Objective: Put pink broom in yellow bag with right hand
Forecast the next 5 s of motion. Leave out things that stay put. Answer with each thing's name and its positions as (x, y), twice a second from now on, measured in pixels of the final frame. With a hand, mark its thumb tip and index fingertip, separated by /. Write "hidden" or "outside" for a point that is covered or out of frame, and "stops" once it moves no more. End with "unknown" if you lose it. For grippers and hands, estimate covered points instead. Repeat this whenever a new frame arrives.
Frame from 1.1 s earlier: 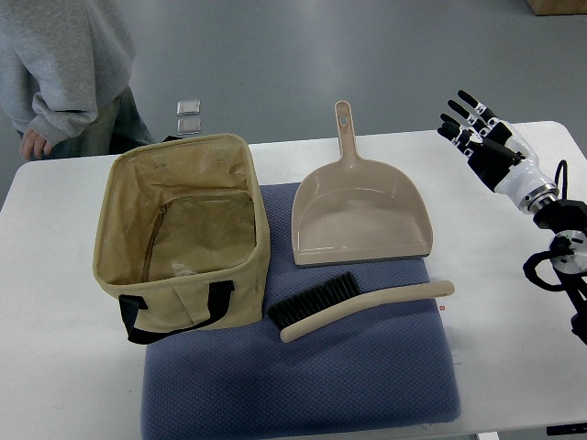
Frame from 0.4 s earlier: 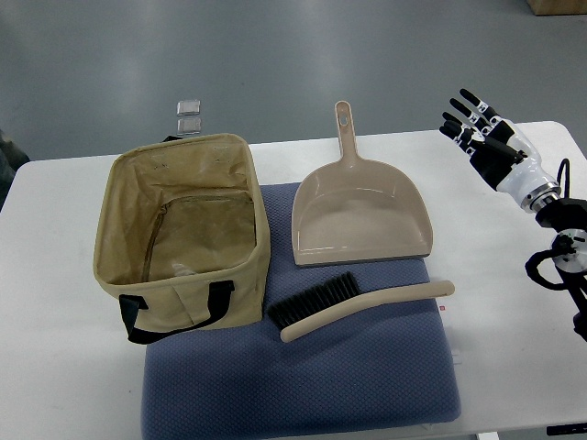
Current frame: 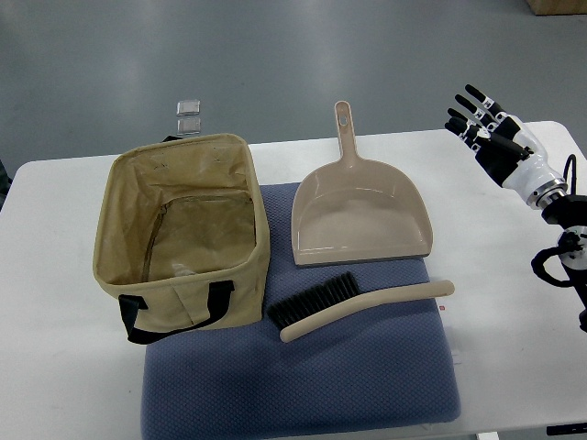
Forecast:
pink broom with black bristles: (350, 303) (350, 303) (350, 303) (350, 303) (350, 303) (350, 303) (350, 303) (350, 303) (350, 303) (361, 290) (382, 223)
white and black five-fingered robot hand: (455, 129)/(446, 126) (455, 122)/(446, 118) (451, 118)/(442, 114) (449, 113)/(438, 109) (438, 137)/(428, 120) (410, 228)/(379, 177) (400, 287)/(354, 230) (404, 305)/(358, 266) (404, 309)/(371, 287) (407, 278)/(388, 264) (432, 202)/(414, 190)

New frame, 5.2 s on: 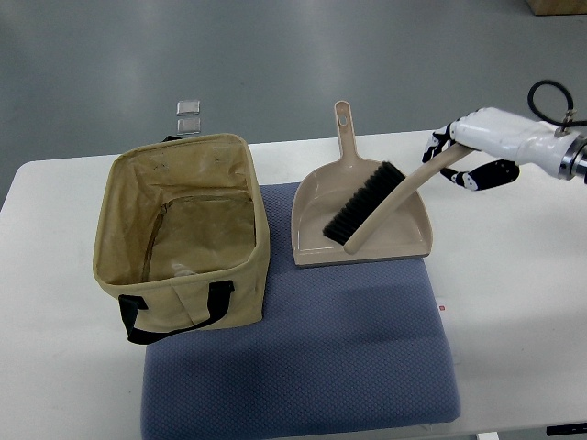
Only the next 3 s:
pink broom with black bristles: (391, 196) (345, 56) (206, 155) (212, 190) (205, 204) (198, 210) (198, 210)
white and black five-fingered robot hand: (442, 170)/(425, 159) (410, 18)/(390, 5) (253, 108)/(229, 100) (260, 144)/(209, 103) (318, 107)/(297, 63) (390, 65)/(398, 31) (449, 71)/(440, 66)

